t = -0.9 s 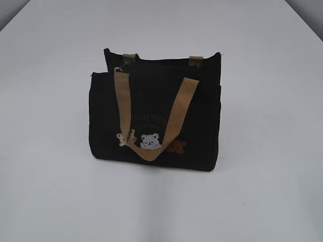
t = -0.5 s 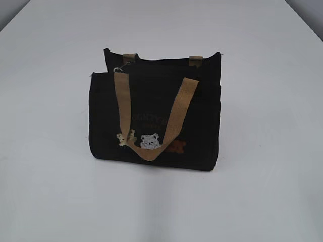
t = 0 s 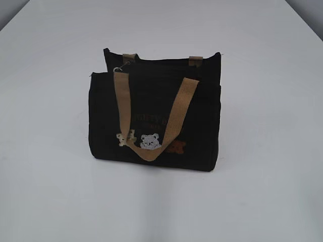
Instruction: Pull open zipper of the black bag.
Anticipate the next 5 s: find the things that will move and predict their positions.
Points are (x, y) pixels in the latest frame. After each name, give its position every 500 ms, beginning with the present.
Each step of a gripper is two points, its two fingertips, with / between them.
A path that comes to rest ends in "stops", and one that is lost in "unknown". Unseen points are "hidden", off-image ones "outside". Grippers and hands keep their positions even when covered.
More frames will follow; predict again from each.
black tote bag with tan straps: (155, 112) (155, 112) (155, 112) (161, 113) (161, 113) (161, 113) (161, 113) (162, 114) (163, 115) (166, 116) (168, 116)
robot's left gripper: outside outside/(4, 83) (82, 88)/(93, 101) (119, 102)/(120, 104) (119, 102)/(120, 103) (119, 102)/(120, 103) (119, 102)/(120, 103) (119, 102)/(120, 103) (120, 102)/(121, 104) (122, 104)/(124, 105) (123, 102)/(124, 104)
robot's right gripper: outside outside outside outside (245, 43)/(259, 31) (126, 54)/(136, 41) (102, 71)/(111, 58) (100, 72)/(106, 62) (124, 79)/(129, 66) (139, 81)/(140, 78) (128, 52)/(128, 52)

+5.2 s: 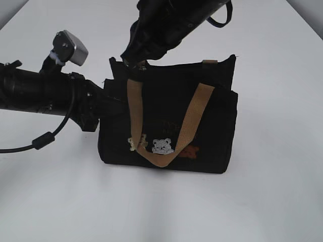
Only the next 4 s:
robot's left gripper: (123, 103)/(124, 105) (123, 102)/(125, 104) (124, 103)/(125, 104) (115, 97)/(122, 105) (69, 106)/(86, 108) outside/(3, 131) outside stops
robot's right gripper: (133, 57)/(133, 57) (212, 62)/(212, 62) (227, 67)/(227, 67) (232, 71)/(247, 64) (258, 62)/(289, 50) outside outside stops

